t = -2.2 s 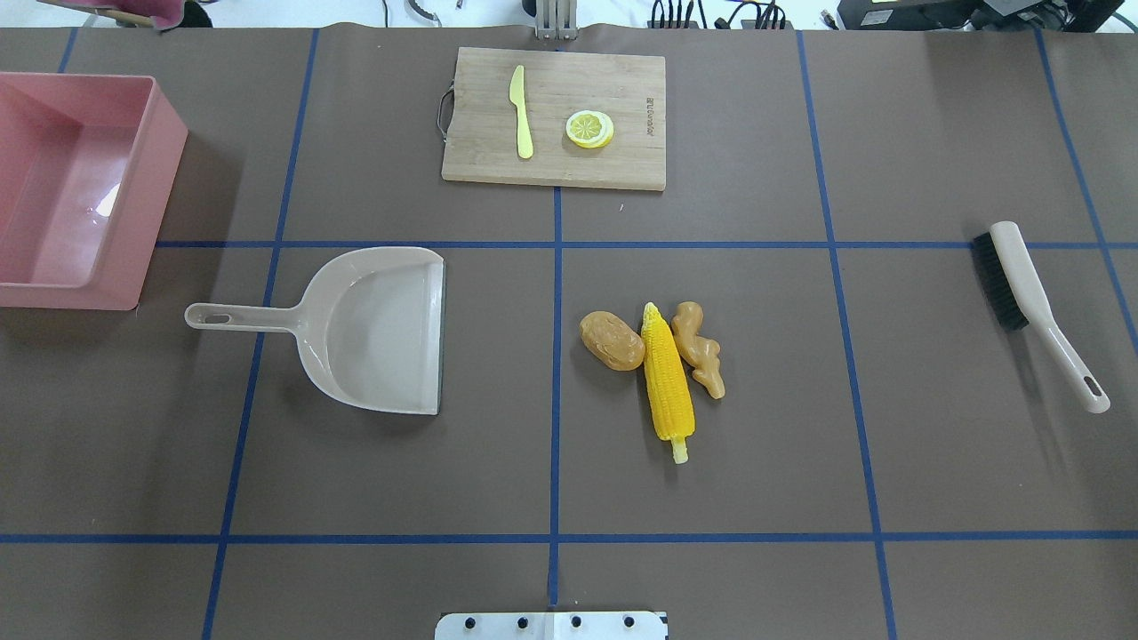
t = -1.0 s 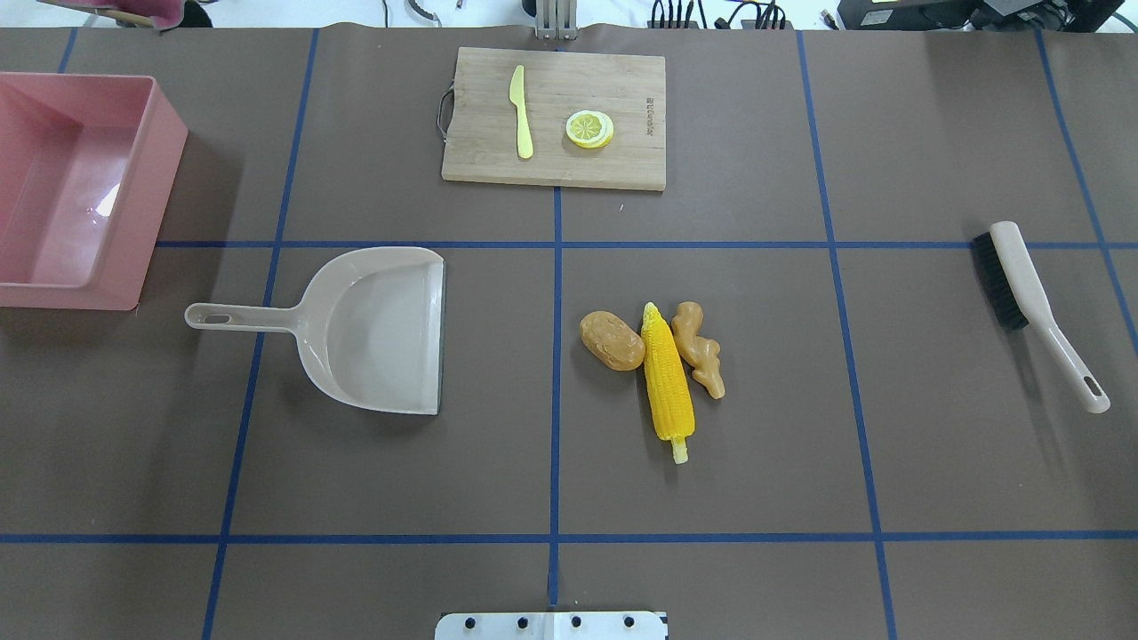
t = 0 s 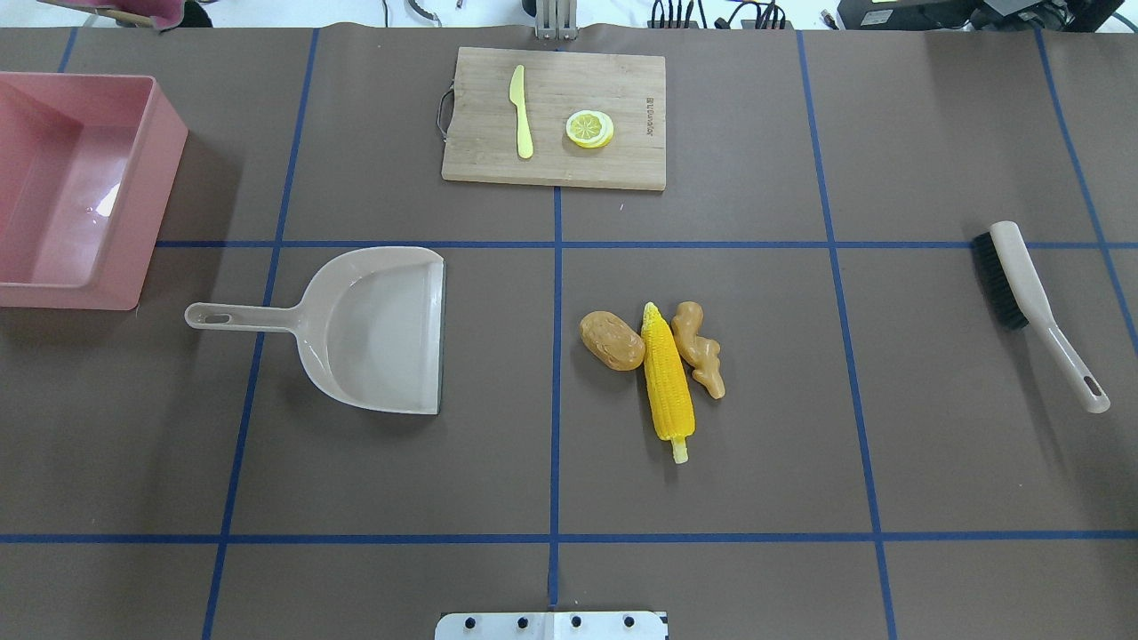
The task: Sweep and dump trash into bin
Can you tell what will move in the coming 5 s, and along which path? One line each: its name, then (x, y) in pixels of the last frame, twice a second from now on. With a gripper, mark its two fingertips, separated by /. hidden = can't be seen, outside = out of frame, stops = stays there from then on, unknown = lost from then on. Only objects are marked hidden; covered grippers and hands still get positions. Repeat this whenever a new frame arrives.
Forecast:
white hand brush with black bristles: (1030, 304) (1030, 304) (1030, 304) (1030, 304) (1027, 302) (1035, 285) (1048, 261) (1060, 241) (1062, 237) stops
robot's left gripper: outside outside outside outside outside/(7, 204) (72, 198)/(100, 261) (163, 231)/(167, 298) (189, 268)/(185, 336) (226, 273)/(221, 337) (254, 298)/(247, 358) (256, 310)/(250, 366)
robot's right gripper: outside (1071, 350)/(1133, 343) (1029, 360)/(1089, 352) (1024, 371)/(1082, 362) (1035, 365)/(1052, 362) (1030, 354)/(1048, 351) (1043, 317)/(1061, 315) (1059, 310)/(1077, 309) (1089, 292)/(1106, 293) (1076, 295)/(1091, 296) (1048, 304)/(1064, 309)

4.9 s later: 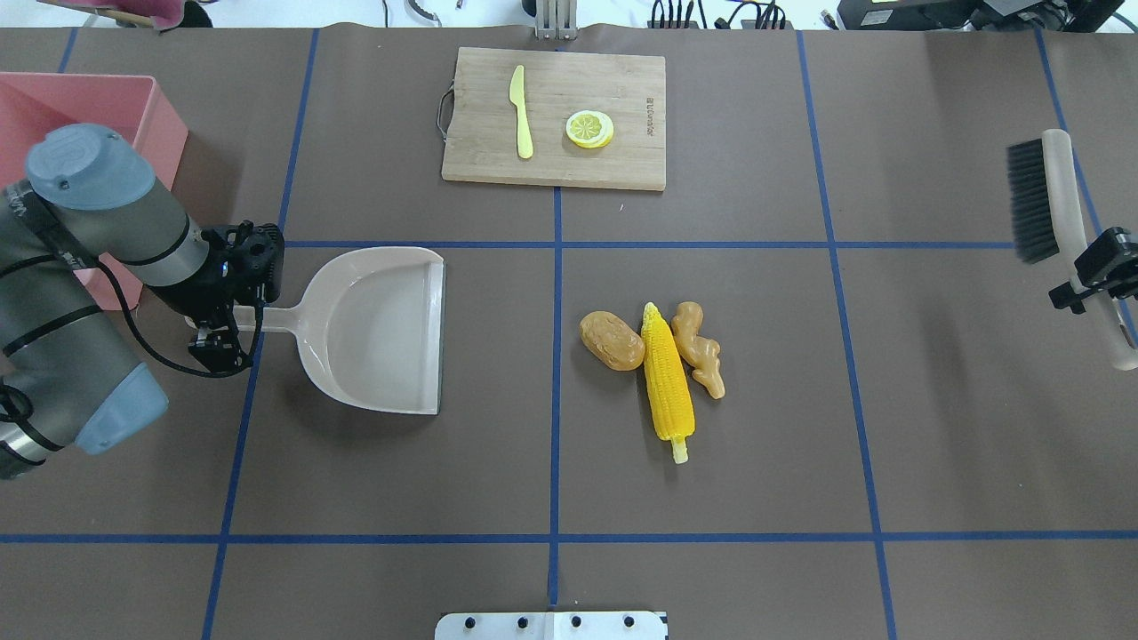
beige dustpan: (359, 329) (361, 331) (368, 316) (422, 326) (487, 341) (523, 354) (535, 357) stops
white hand brush with black bristles: (1065, 229) (1050, 233) (975, 271) (919, 312) (869, 353) (842, 376) (813, 405) (785, 417) (773, 413) (766, 395) (735, 391)
robot's left gripper: (256, 308)/(249, 366) (260, 339)/(259, 341) (261, 329)/(261, 329) (335, 298)/(335, 298) (402, 336)/(402, 336) (420, 350)/(420, 350) (433, 352)/(433, 352) stops
robot's right gripper: (1052, 303)/(1067, 307) (1034, 302)/(1050, 309) (965, 338)/(982, 343) (879, 384)/(897, 387) (844, 429)/(860, 432) (836, 440)/(851, 444) (807, 472)/(822, 475) (781, 487)/(796, 489) (767, 477)/(783, 479) (756, 459)/(772, 461) (725, 454)/(740, 456)

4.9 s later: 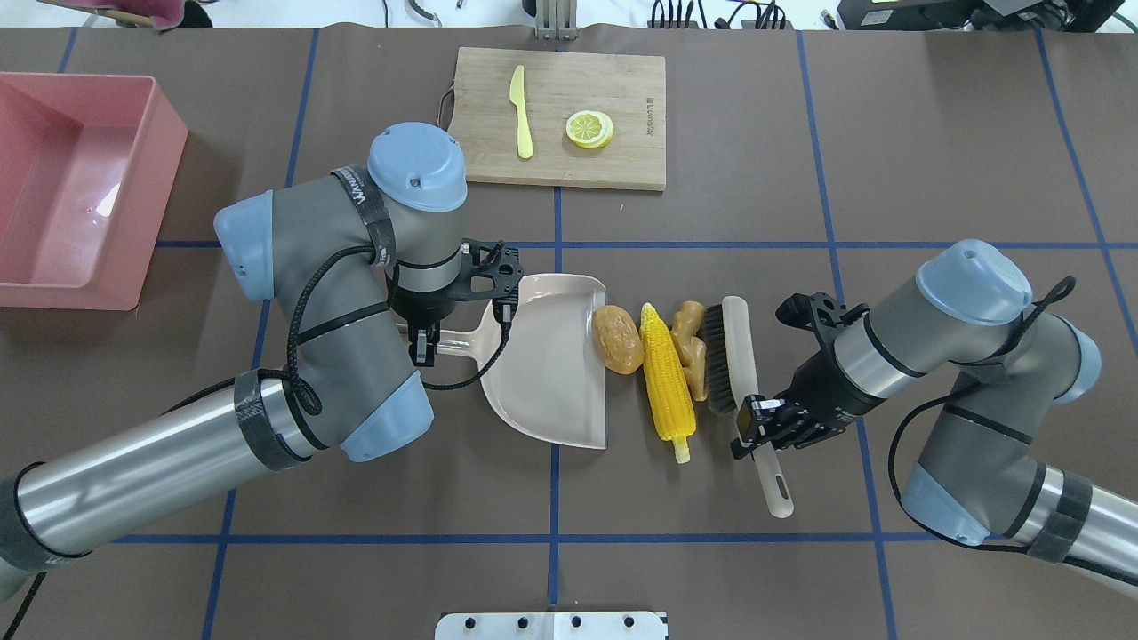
white hand brush with black bristles: (743, 391) (693, 391) (638, 395) (592, 396) (636, 360) (676, 330) (678, 365) (681, 400) (681, 432) (652, 429) (624, 427)
brown potato: (617, 340) (573, 338) (557, 339) (505, 350) stops
yellow corn cob: (667, 379) (629, 392) (604, 399) (580, 405) (597, 386) (613, 367) (610, 359) (606, 351) (601, 343) (580, 338) (559, 334)
ginger root: (693, 348) (648, 347) (621, 344) (628, 340) (628, 338) (628, 336) (626, 330) (624, 325) (622, 319) (612, 312) (602, 305)
robot's right gripper: (732, 455)/(748, 457) (677, 455)/(693, 457) (621, 460)/(638, 463) (575, 462)/(592, 465) (591, 437)/(608, 441) (661, 393)/(677, 399) (741, 424)/(756, 428) (745, 493)/(760, 494) (673, 501)/(688, 501) (617, 487)/(633, 487) (587, 490)/(604, 490)

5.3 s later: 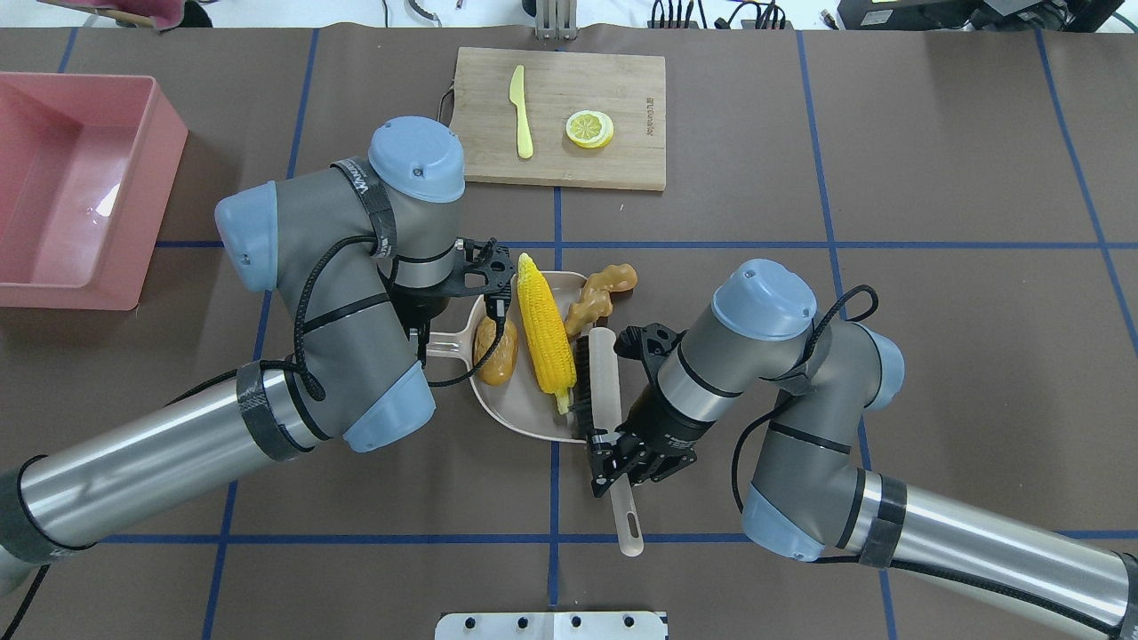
beige dustpan: (526, 354) (526, 354) (526, 353) (523, 349) (521, 347) (521, 347) (521, 347) (521, 346) (532, 341) (540, 319) (542, 296)
white hand brush with black bristles: (606, 425) (624, 428) (647, 381) (681, 328) (696, 301) (678, 292) (639, 309) (607, 342) (593, 363) (603, 363) (633, 334)
brown potato: (496, 350) (496, 350) (496, 350) (494, 345) (492, 343) (491, 343) (491, 343) (491, 343) (500, 334) (510, 311) (512, 289)
yellow corn cob: (546, 331) (552, 329) (553, 329) (551, 324) (549, 322) (549, 322) (548, 324) (537, 330) (540, 328) (548, 306) (551, 283)
ginger root: (596, 300) (596, 300) (596, 300) (596, 297) (596, 295) (596, 295) (587, 313) (570, 336) (564, 354) (560, 347) (565, 324)
robot's left gripper: (416, 357)/(416, 357) (416, 358)/(416, 358) (417, 359)/(417, 359) (415, 353)/(415, 353) (413, 351)/(413, 351) (413, 351)/(413, 351) (412, 352)/(412, 352) (412, 352)/(412, 352) (427, 340)/(427, 340) (438, 322)/(438, 322) (441, 305)/(441, 305)
robot's right gripper: (597, 495)/(615, 496) (612, 499)/(630, 500) (630, 444)/(648, 447) (683, 358)/(699, 361) (694, 371)/(709, 371) (675, 354)/(690, 353) (638, 375)/(654, 374) (597, 411)/(614, 410) (585, 433)/(602, 432) (597, 431)/(615, 430) (625, 401)/(643, 402)

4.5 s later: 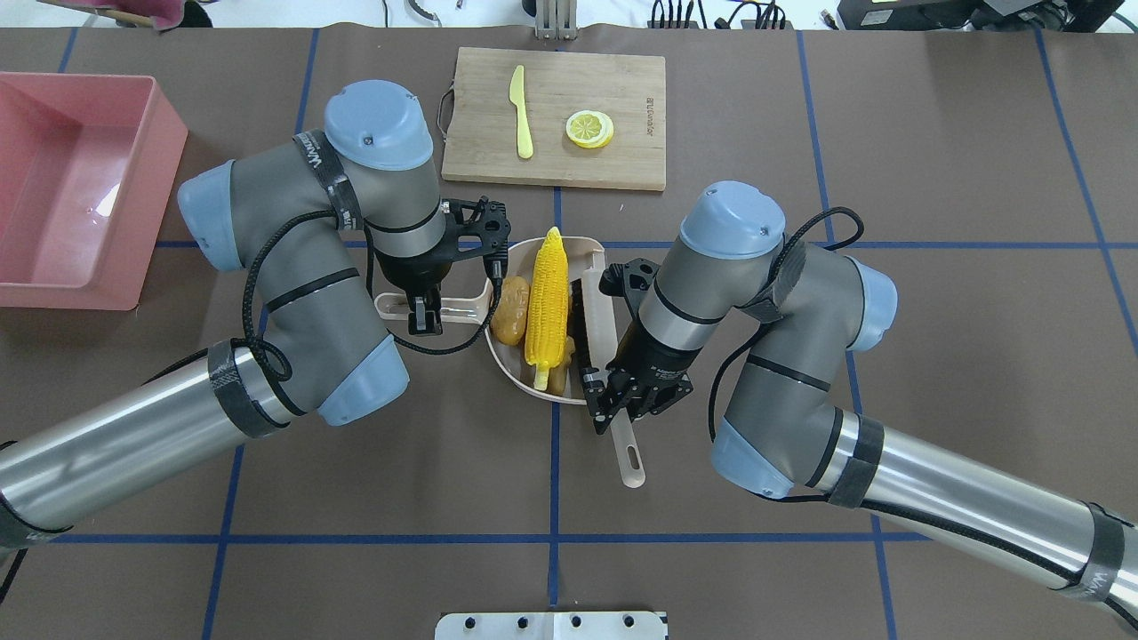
beige dustpan: (541, 318) (542, 295) (540, 274) (525, 239) (473, 168) (289, 33) (90, 0) (11, 36) hidden hidden hidden
white hand brush with black bristles: (603, 363) (634, 333) (703, 272) (789, 221) (913, 212) (1023, 285) (1035, 380) (1056, 411) (1050, 407) (1041, 399) (1035, 393)
brown potato: (510, 311) (512, 288) (509, 271) (492, 243) (435, 182) (242, 55) (44, 16) hidden hidden hidden hidden
yellow corn cob: (548, 306) (551, 283) (548, 262) (530, 228) (472, 159) (286, 31) (97, 0) (9, 31) hidden hidden hidden
ginger root: (560, 347) (565, 324) (568, 303) (558, 268) (510, 194) (339, 49) (158, 0) hidden hidden hidden hidden
robot's left gripper: (438, 322)/(438, 322) (441, 305)/(441, 305) (442, 286)/(442, 286) (436, 283)/(436, 283) (346, 209)/(346, 209) (148, 102)/(148, 102) outside outside outside outside outside
robot's right gripper: (597, 430)/(615, 430) (625, 401)/(643, 402) (657, 357)/(676, 359) (780, 270)/(798, 274) (950, 281)/(968, 282) (1033, 361)/(1052, 361) (1041, 445)/(1060, 445) (1066, 485)/(1086, 483) (1070, 480)/(1091, 478) (1052, 467)/(1072, 466) (1041, 460)/(1061, 458)

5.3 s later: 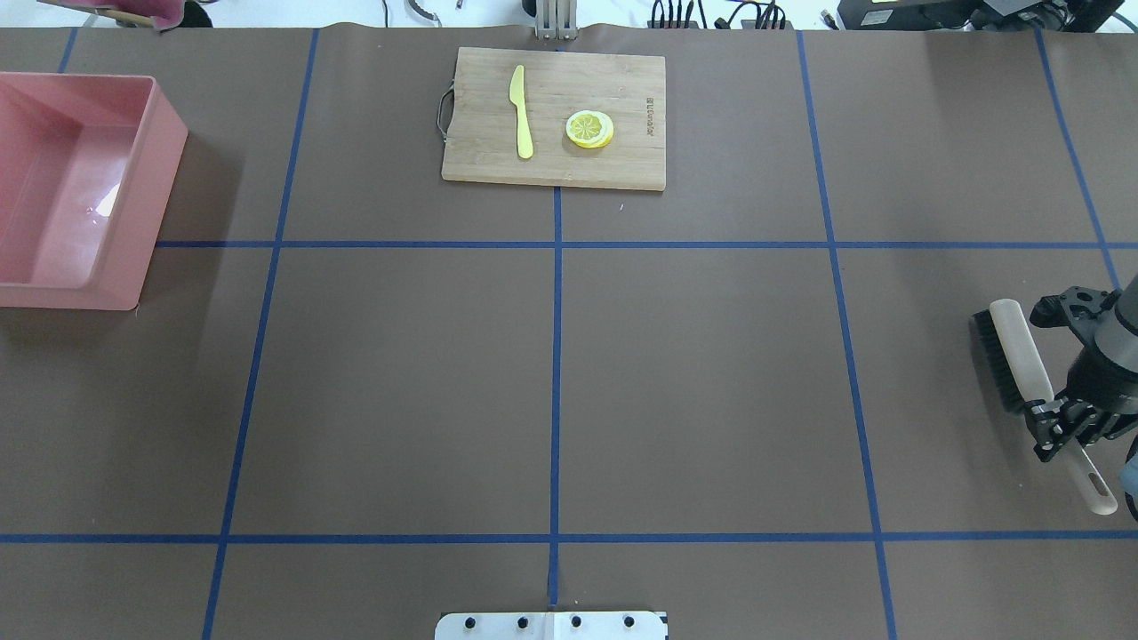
beige dustpan: hidden hidden (0, 276) hidden hidden hidden (135, 137) (254, 201) (363, 263) (371, 279) (378, 295)
robot's left gripper: outside outside outside outside outside outside outside (170, 235)/(170, 235) (262, 301)/(262, 301) (272, 323)/(272, 323) (280, 321)/(280, 321)
robot's right gripper: (1035, 456)/(1055, 454) (1023, 449)/(1049, 446) (1008, 428)/(1076, 424) (1061, 351)/(1135, 354) outside outside outside outside outside outside outside

